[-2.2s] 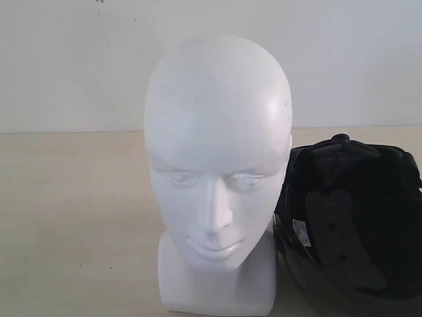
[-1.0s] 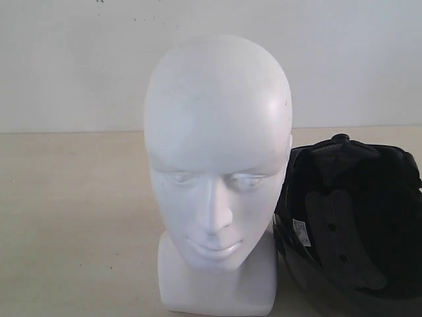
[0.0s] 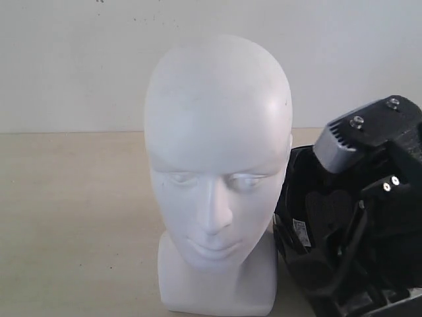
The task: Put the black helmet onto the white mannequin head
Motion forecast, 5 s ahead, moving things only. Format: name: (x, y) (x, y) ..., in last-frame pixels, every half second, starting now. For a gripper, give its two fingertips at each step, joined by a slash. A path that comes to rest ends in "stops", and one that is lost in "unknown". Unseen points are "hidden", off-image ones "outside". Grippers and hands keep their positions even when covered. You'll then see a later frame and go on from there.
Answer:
black helmet with tinted visor: (356, 228) (356, 228) (356, 228) (356, 228) (368, 229) (390, 233) (394, 236) (390, 236) (387, 236) (385, 235) (383, 235)
right gripper: (293, 254)/(353, 228) (284, 248)/(336, 221) (283, 250)/(331, 224) (282, 253)/(325, 227) (302, 259)/(326, 238) (338, 265)/(353, 250) (344, 267)/(358, 254) (332, 261)/(348, 248) (330, 261)/(346, 249) (327, 261)/(344, 249) (326, 264)/(343, 252)

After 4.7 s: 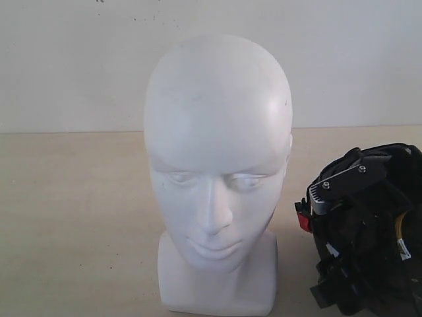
black helmet with tinted visor: (384, 234) (383, 235) (382, 235) (381, 235) (389, 242) (390, 227) (390, 150) (397, 36) (302, 2) (152, 3) (110, 10)
right gripper: (326, 261)/(343, 250) (326, 265)/(343, 253) (326, 270)/(343, 257) (326, 274)/(343, 261) (343, 246)/(359, 233) (365, 201)/(386, 186) outside outside outside outside outside

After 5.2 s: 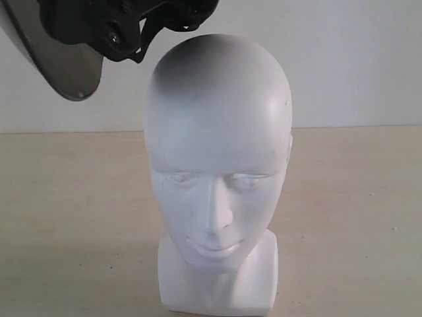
black helmet with tinted visor: (105, 13) (109, 22) (111, 27) (113, 31) (120, 39) (126, 46) (129, 48) (131, 49) (135, 51) (162, 55) (188, 59)
right gripper: outside outside outside outside outside (208, 0)/(215, 7) (211, 0)/(218, 7) (214, 0)/(219, 8) (218, 0)/(222, 9) (245, 0)/(245, 12) (275, 0)/(272, 24)

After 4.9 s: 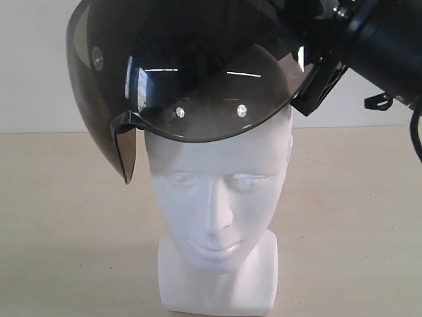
black helmet with tinted visor: (187, 58) (196, 62) (198, 61) (201, 85) (201, 88) (202, 90) (210, 94) (222, 98) (223, 102) (221, 108) (217, 111)
right gripper: (274, 0)/(272, 23) (280, 0)/(277, 30) (282, 0)/(278, 30) (280, 0)/(280, 59) (277, 4)/(280, 65) (280, 6)/(282, 68) (294, 19)/(293, 81) (313, 36)/(306, 98) (319, 50)/(309, 115) (325, 71)/(312, 139) (324, 80)/(310, 150)

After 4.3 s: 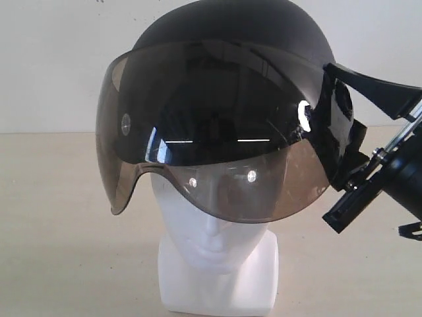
black helmet with tinted visor: (222, 108) (218, 110) (215, 113) (211, 115) (212, 118) (212, 121) (213, 121) (210, 111) stops
right gripper: (326, 67)/(313, 135) (324, 77)/(311, 147) (323, 87)/(308, 158) (321, 97)/(306, 169) (324, 112)/(314, 185) (327, 128)/(321, 201) (329, 134)/(324, 203) (322, 102)/(313, 175) (320, 98)/(310, 172) (329, 104)/(321, 176) outside

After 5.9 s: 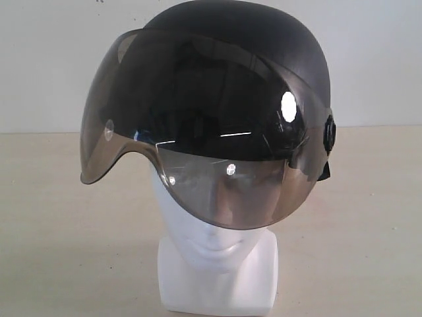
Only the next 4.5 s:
black helmet with tinted visor: (212, 111) (212, 111) (212, 111) (212, 111) (212, 111) (212, 111) (210, 109) (216, 109) (224, 106) (227, 103)
right gripper: outside outside outside outside (391, 102)/(394, 109) (357, 71)/(359, 85) (326, 65)/(329, 79) (327, 60)/(330, 74) (320, 53)/(323, 67) (322, 38)/(324, 54)
left gripper: outside outside outside outside outside (30, 35)/(26, 48) (101, 46)/(96, 61) (125, 52)/(119, 69) (128, 54)/(121, 74) (124, 64)/(118, 85)

